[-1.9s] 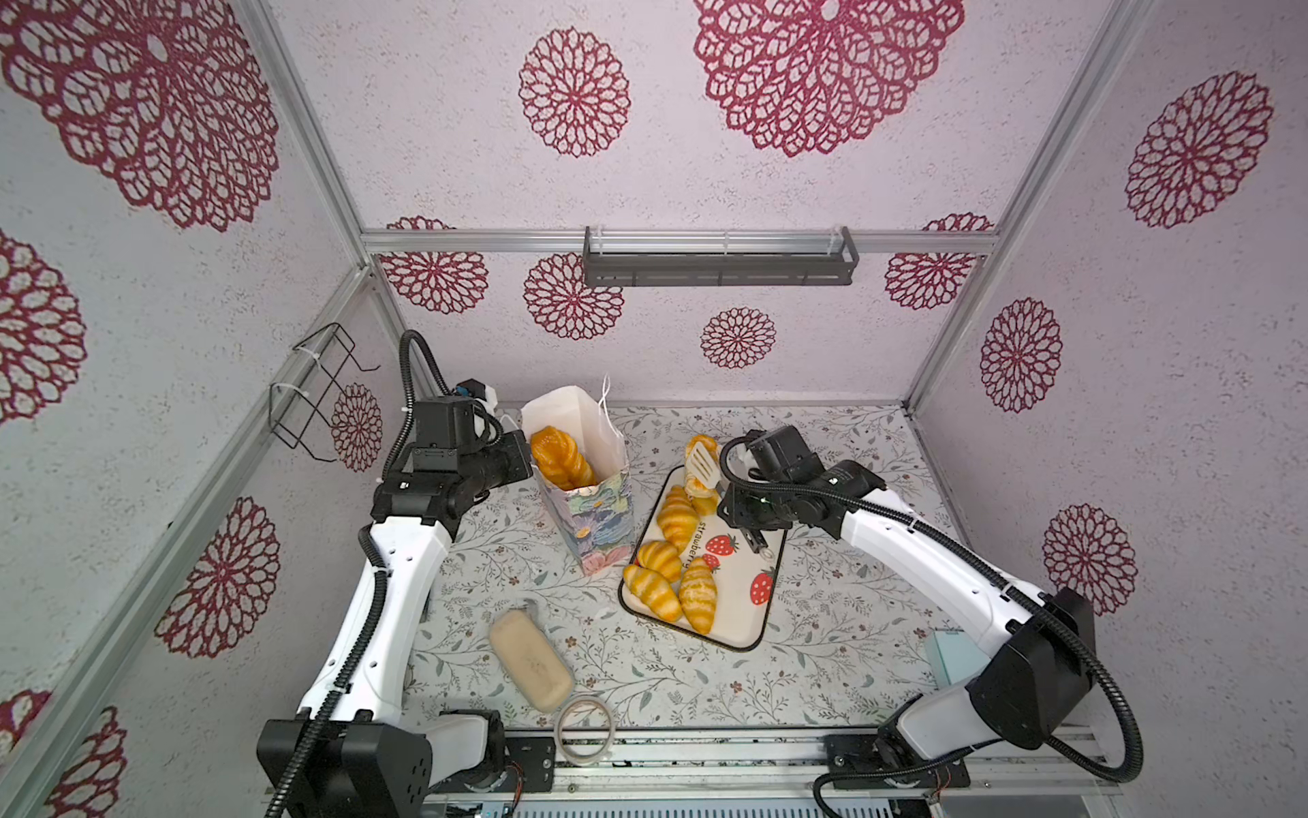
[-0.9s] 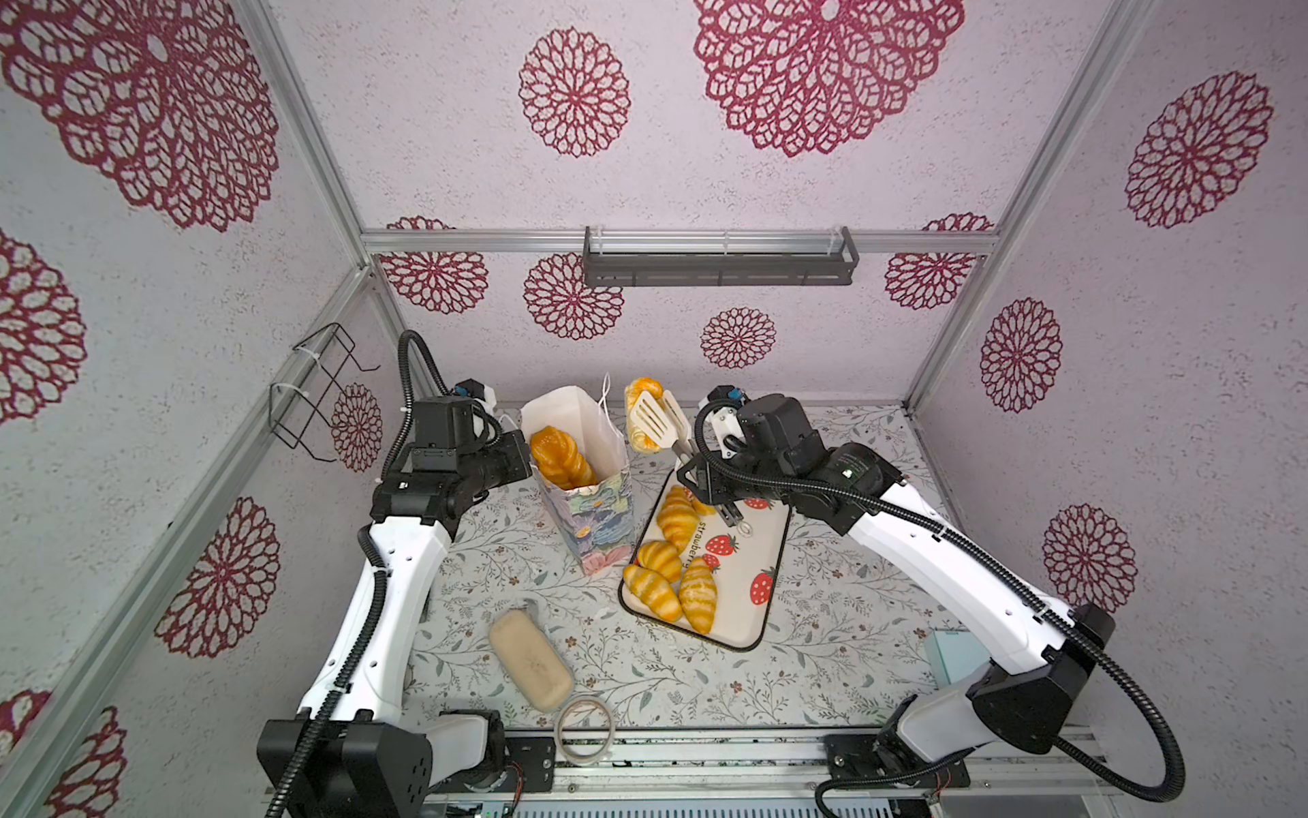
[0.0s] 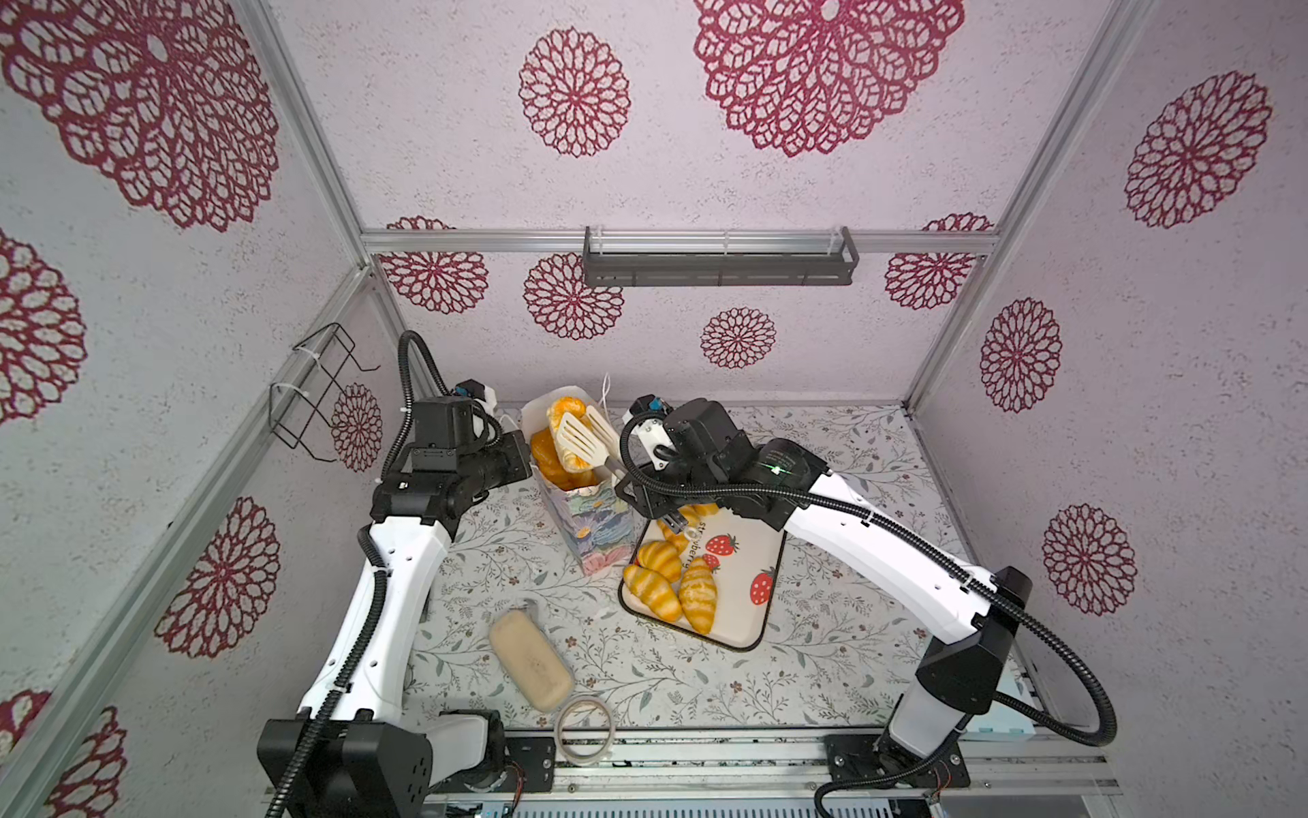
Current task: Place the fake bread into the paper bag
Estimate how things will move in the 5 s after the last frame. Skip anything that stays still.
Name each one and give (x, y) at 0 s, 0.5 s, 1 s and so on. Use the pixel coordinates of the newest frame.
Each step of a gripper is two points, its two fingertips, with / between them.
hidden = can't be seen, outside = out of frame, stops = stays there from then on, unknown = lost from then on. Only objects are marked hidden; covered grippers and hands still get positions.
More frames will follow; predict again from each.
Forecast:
robot's right gripper: (617, 491)/(634, 484) (614, 499)/(638, 488) (615, 499)/(640, 487) (625, 488)/(651, 476) (670, 458)/(697, 450) (732, 454)/(760, 456) (748, 479)/(773, 484) (741, 504)/(766, 512) (733, 514)/(759, 522) (727, 520)/(755, 529) (721, 519)/(748, 528)

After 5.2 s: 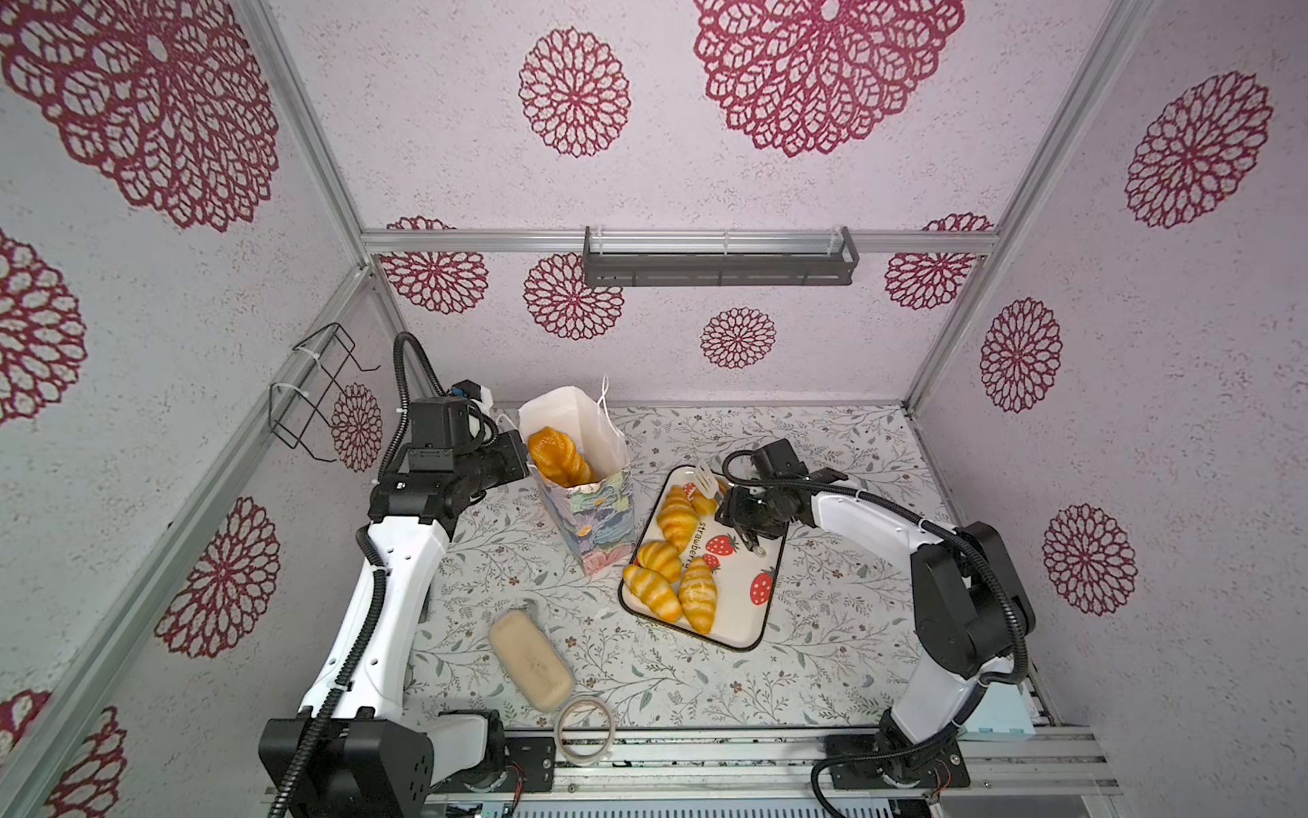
small round fake bread roll: (707, 497) (707, 497) (707, 497) (707, 497) (709, 483) (704, 459) (685, 445) (646, 431) (610, 433) (587, 441) (579, 458)
robot's right gripper: (717, 517)/(744, 525) (713, 520)/(740, 528) (717, 522)/(739, 528) (721, 524)/(739, 528) (725, 510)/(743, 514) (725, 491)/(742, 495) (710, 481)/(726, 485) (680, 474)/(694, 476) (653, 479)/(666, 477) (633, 489)/(646, 486) (626, 499)/(642, 494)

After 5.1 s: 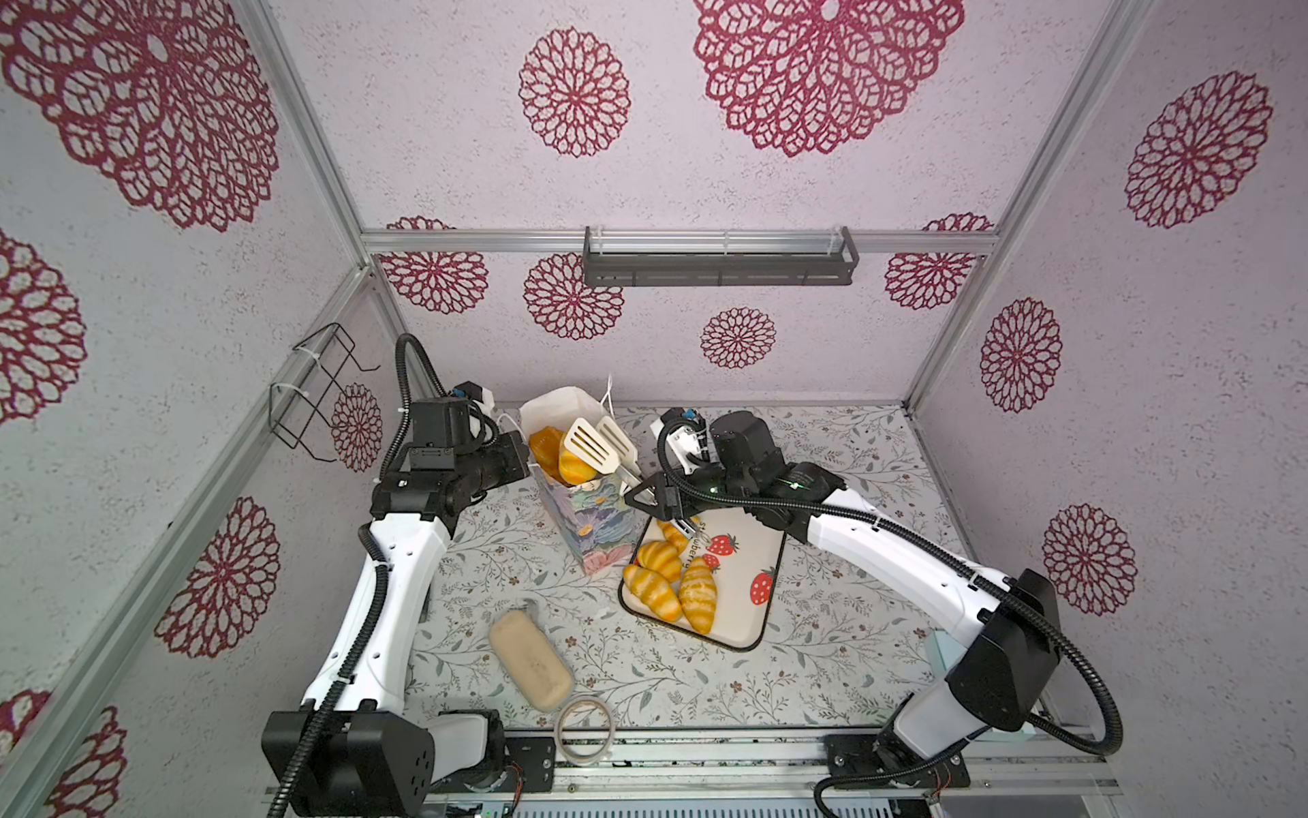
robot's right gripper: (625, 499)/(642, 494) (626, 500)/(645, 494) (629, 485)/(649, 477) (663, 481)/(684, 473) (715, 494)/(738, 491) (719, 518)/(743, 517) (712, 534)/(737, 534) (709, 544)/(734, 545) (705, 551)/(730, 552) stops

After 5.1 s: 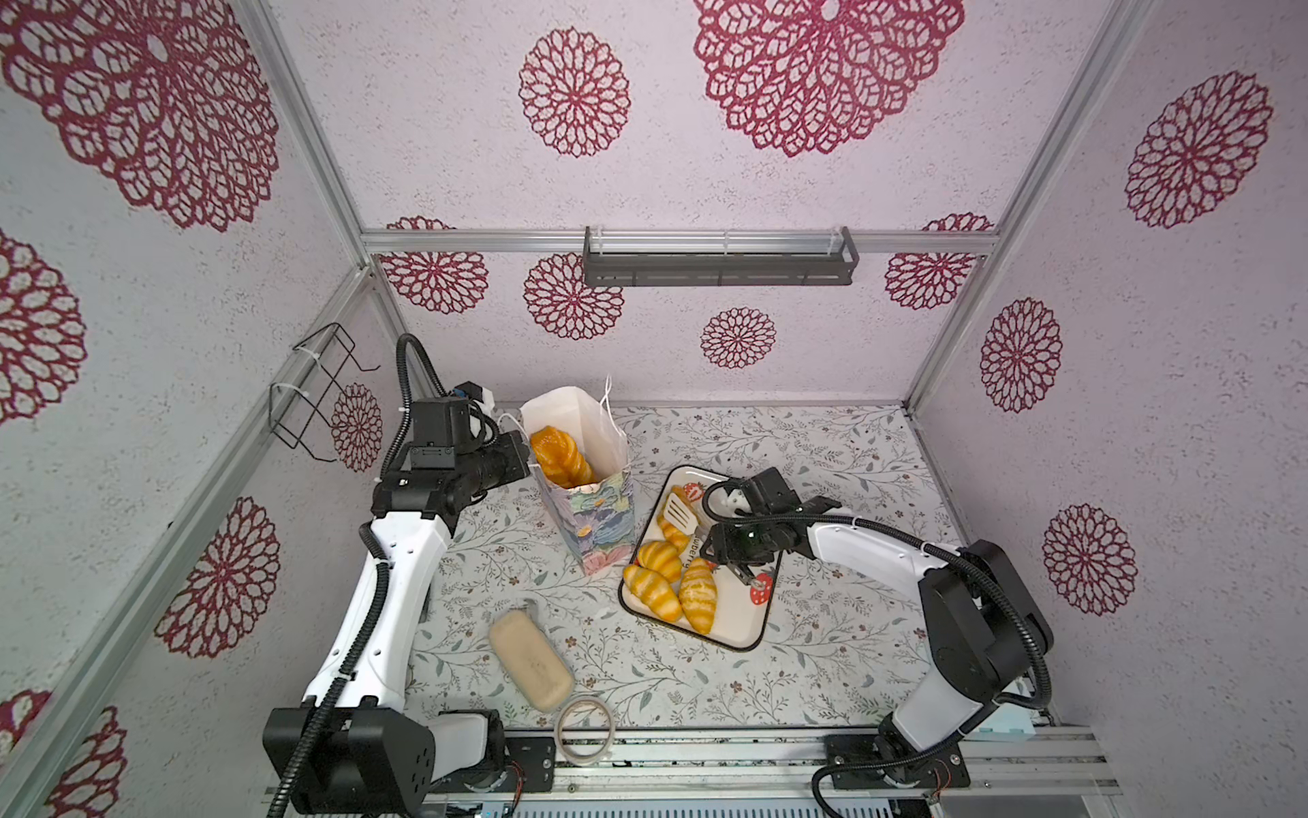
golden fake croissant: (676, 519) (676, 519) (682, 513) (687, 506) (687, 487) (676, 466) (667, 444) (659, 427) (647, 421) (613, 417) (587, 417)
robot's right gripper: (702, 553)/(724, 555) (707, 554)/(722, 555) (711, 552)/(725, 553) (720, 543)/(734, 545) (720, 528)/(734, 529) (714, 513)/(726, 514) (711, 500)/(722, 500) (709, 490)/(718, 489) (702, 488)/(710, 487) (671, 479)/(678, 476) (649, 474)/(657, 471)

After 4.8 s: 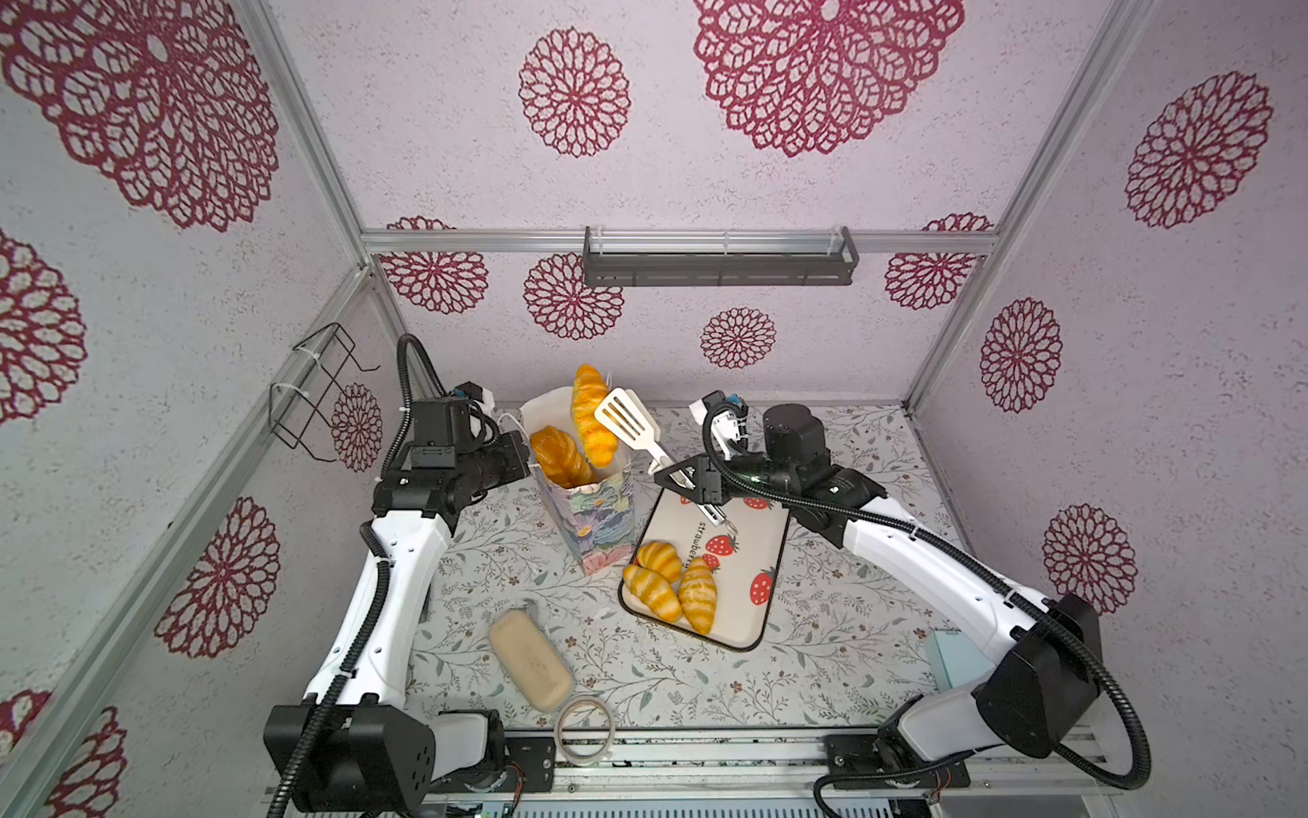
robot's right gripper: (655, 478)/(663, 474) (640, 474)/(649, 471) (635, 480)/(646, 478) (633, 479)/(646, 478) (636, 474)/(651, 471) (655, 471)/(672, 466) (682, 500)/(700, 495) (707, 538)/(727, 535) (726, 575)/(748, 573) (739, 604)/(762, 602) (739, 617)/(764, 615)

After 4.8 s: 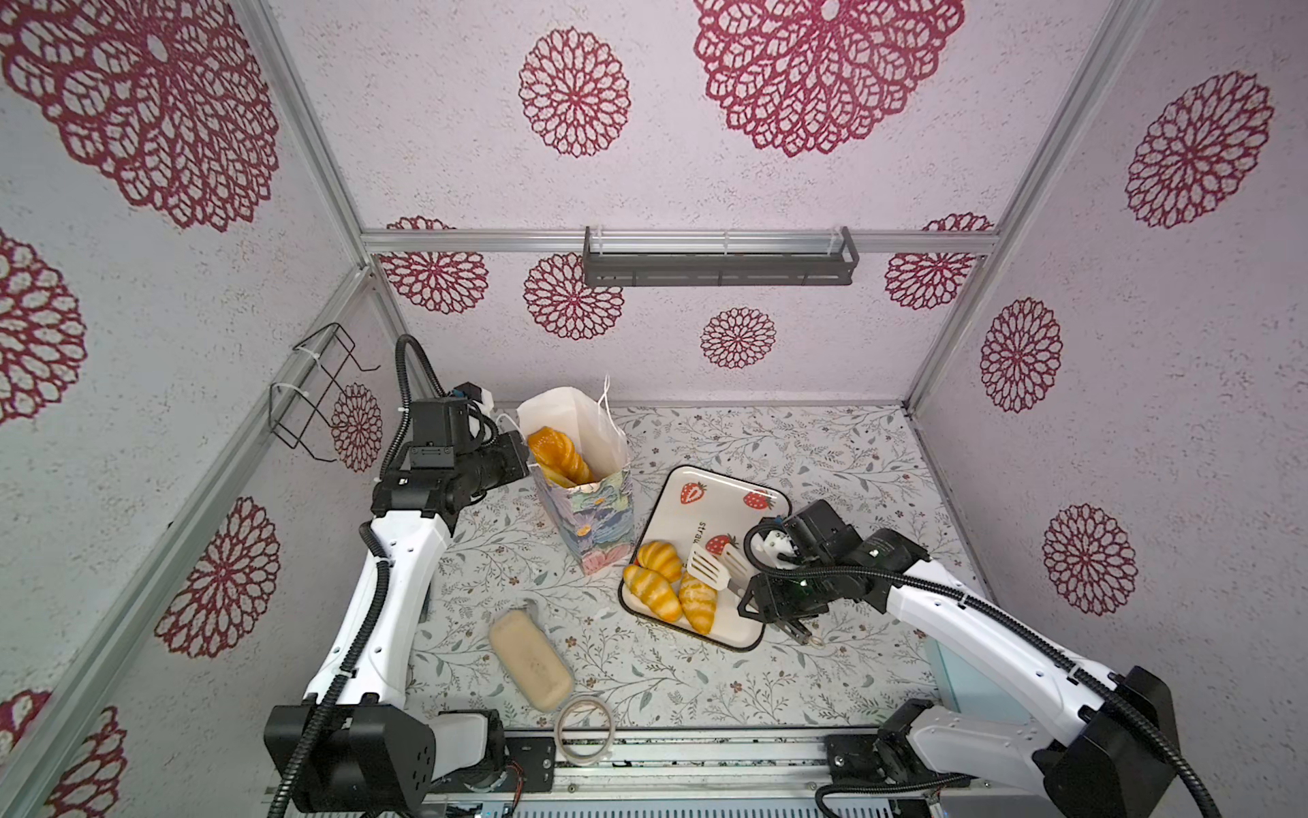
golden fake croissant: (697, 595) (697, 595) (697, 595) (697, 595) (698, 594) (703, 566) (700, 531) (678, 498) (660, 472) (642, 450) (615, 433)
robot's right gripper: (740, 612)/(764, 610) (736, 619)/(762, 617) (734, 630)/(759, 627) (733, 634)/(757, 631) (737, 630)/(755, 627) (742, 605)/(760, 603) (738, 576)/(755, 576) (723, 547)/(738, 547) (709, 526)/(723, 525) (698, 505)/(711, 504) (671, 485)/(683, 484)

